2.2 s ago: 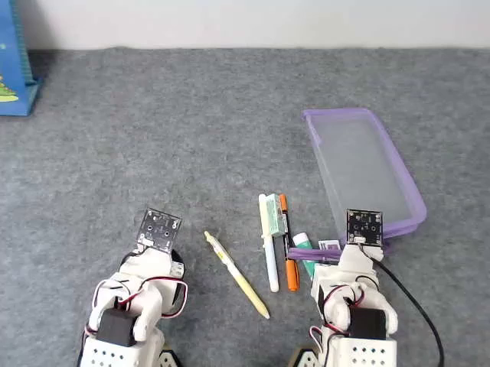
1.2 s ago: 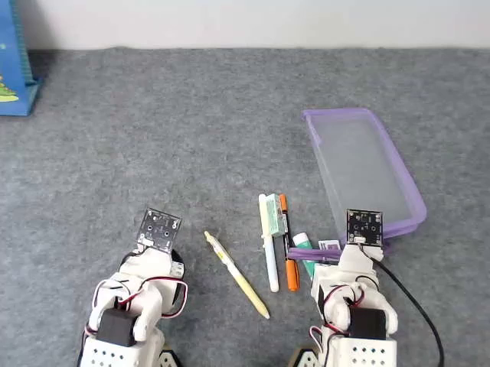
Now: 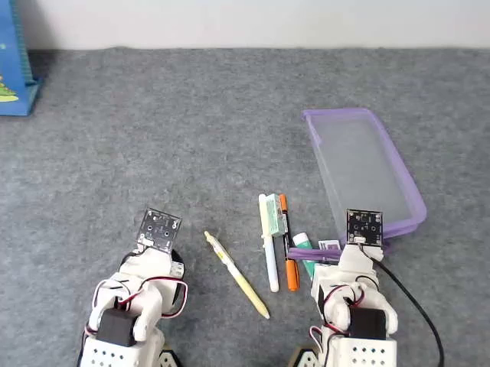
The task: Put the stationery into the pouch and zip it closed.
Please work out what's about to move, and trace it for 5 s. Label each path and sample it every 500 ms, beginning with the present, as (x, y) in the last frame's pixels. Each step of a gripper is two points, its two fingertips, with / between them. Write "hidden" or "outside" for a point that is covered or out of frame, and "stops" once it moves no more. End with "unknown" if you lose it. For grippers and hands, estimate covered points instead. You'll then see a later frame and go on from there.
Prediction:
purple mesh zipper pouch: (364, 174) (364, 174) (364, 174) (364, 174) (364, 174) (364, 174) (364, 174) (364, 174) (357, 166) (341, 163) (326, 166)
right gripper: (346, 258)/(355, 258) (346, 258)/(355, 258) (353, 251)/(366, 252) (361, 243)/(376, 246) (364, 242)/(383, 248) (367, 243)/(388, 253) (369, 244)/(394, 257) (369, 247)/(384, 254) (365, 234)/(375, 238) (341, 218)/(352, 219) (312, 209)/(326, 207)

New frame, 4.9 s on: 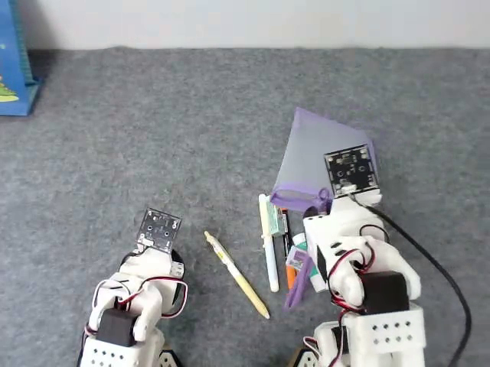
purple mesh zipper pouch: (326, 165) (326, 169) (325, 172) (322, 175) (317, 186) (312, 192) (307, 198) (299, 204) (284, 200) (258, 189) (239, 195)
left gripper: (163, 249)/(171, 251) (169, 249)/(177, 251) (175, 248)/(183, 252) (197, 232)/(211, 242) (231, 220)/(256, 237) (242, 219)/(268, 237) (240, 217)/(262, 233) (234, 215)/(245, 226) (225, 210)/(228, 220) (202, 196)/(207, 205) (185, 199)/(191, 207)
right gripper: (312, 207)/(326, 206) (311, 215)/(324, 212) (309, 222)/(323, 219) (309, 221)/(326, 219) (303, 230)/(320, 228) (297, 238)/(314, 236) (288, 252)/(305, 248) (283, 263)/(301, 259) (296, 256)/(312, 252) (321, 242)/(335, 239) (328, 236)/(368, 228)

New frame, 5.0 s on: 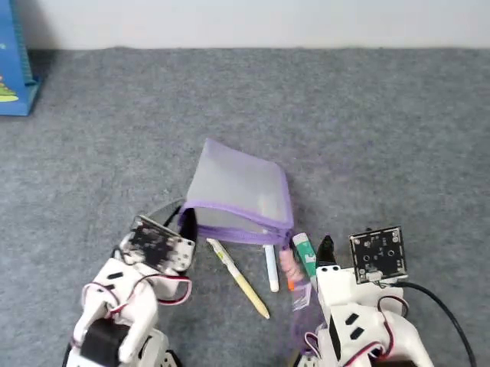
purple mesh zipper pouch: (239, 195) (186, 185) (170, 181) (170, 181) (170, 181) (177, 182) stops
green and white glue stick: (311, 262) (311, 262) (311, 262) (309, 261) (307, 260) (298, 240) (276, 221) (230, 227) (211, 217) (198, 202) (188, 190)
left gripper: (185, 199)/(191, 207) (131, 191)/(139, 194) (117, 188)/(124, 191) (117, 188)/(124, 191) (117, 188)/(124, 191) (123, 188)/(131, 191) stops
right gripper: (328, 236)/(368, 228) (332, 228)/(368, 223) (311, 235)/(342, 227) (294, 245)/(320, 237) (294, 249)/(312, 243) (287, 227)/(306, 222) (261, 212)/(286, 206) (218, 220)/(246, 206) (199, 210)/(226, 194) (185, 194)/(210, 179) (181, 182)/(205, 168)

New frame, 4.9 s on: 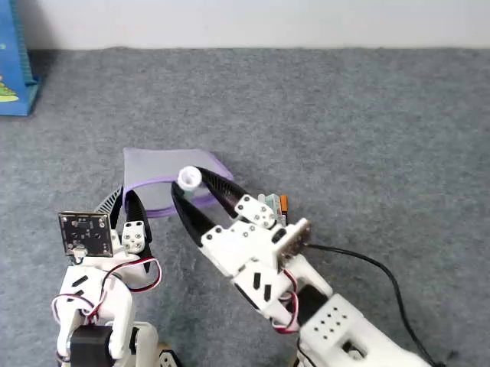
orange and black marker: (284, 243) (284, 243) (284, 243) (284, 243) (284, 243) (284, 243) (289, 243) (287, 240) (280, 234) (256, 222) (221, 206)
pale green eraser: (273, 214) (273, 214) (273, 214) (273, 214) (274, 215) (269, 216) (263, 215) (262, 215) (262, 215) hidden hidden
right gripper: (174, 182)/(198, 167) (210, 183)/(233, 173) (246, 184)/(269, 179) (282, 185)/(305, 185) (280, 204)/(302, 202) (273, 213)/(297, 211) (280, 214)/(295, 212) (280, 207)/(290, 205) (269, 196)/(281, 192) (245, 192)/(260, 186) (214, 194)/(231, 183)

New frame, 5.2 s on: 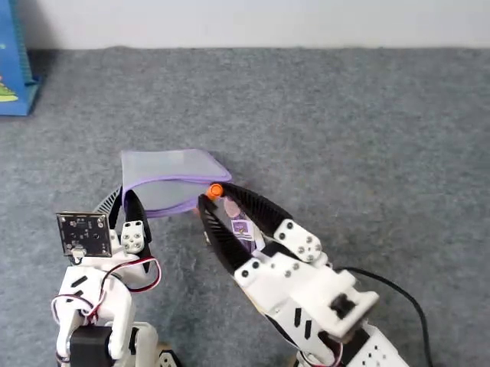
orange and black marker: (207, 200) (194, 191) (181, 188) (173, 185) (165, 182) stops
pale green eraser: hidden hidden hidden hidden (262, 215) hidden hidden hidden (271, 217) (278, 218) (281, 222)
right gripper: (201, 195)/(220, 182) (189, 183)/(204, 169) (176, 173)/(194, 154) (228, 192)/(248, 180) (279, 211)/(302, 206) (263, 214)/(285, 207) (255, 216)/(275, 208) (258, 217)/(278, 209) (262, 217)/(280, 210) (270, 219)/(286, 214) (272, 220)/(290, 213)

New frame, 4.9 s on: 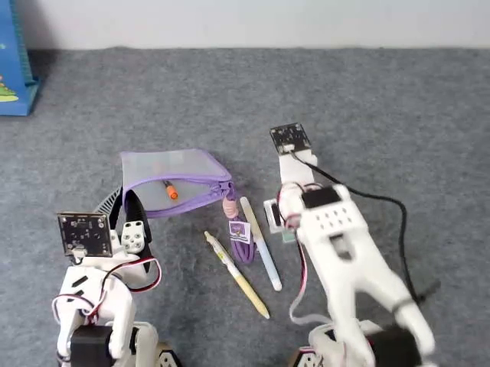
purple mesh zipper pouch: (173, 182) (174, 180) (174, 180) (174, 180) (174, 181) (173, 179) (172, 180) (170, 181) (159, 177) (148, 177) (143, 177)
orange and black marker: (165, 182) (166, 180) (166, 180) (166, 180) (167, 180) (167, 179) (169, 179) (172, 180) (167, 178) (159, 177) (155, 177)
pale green eraser: (286, 222) (263, 218) (238, 206) (206, 195) (186, 185) (182, 177) (184, 212) (188, 256) (190, 283) stops
left gripper: (122, 186)/(129, 190) (123, 184)/(130, 188) (123, 184)/(130, 188) (123, 184)/(130, 188) (123, 184)/(130, 188) (123, 184)/(130, 188) (122, 185)/(129, 188) (121, 186)/(128, 189) (106, 184)/(113, 185) (94, 184)/(102, 185) (90, 184)/(99, 185)
right gripper: (277, 221)/(295, 215) (250, 217)/(271, 208) (225, 207)/(246, 194) (192, 198)/(213, 181) (172, 185)/(192, 170) (167, 176)/(187, 162) (186, 182)/(201, 171) (210, 192)/(219, 185) (247, 209)/(253, 205) (262, 228)/(273, 224) (266, 232)/(277, 228)

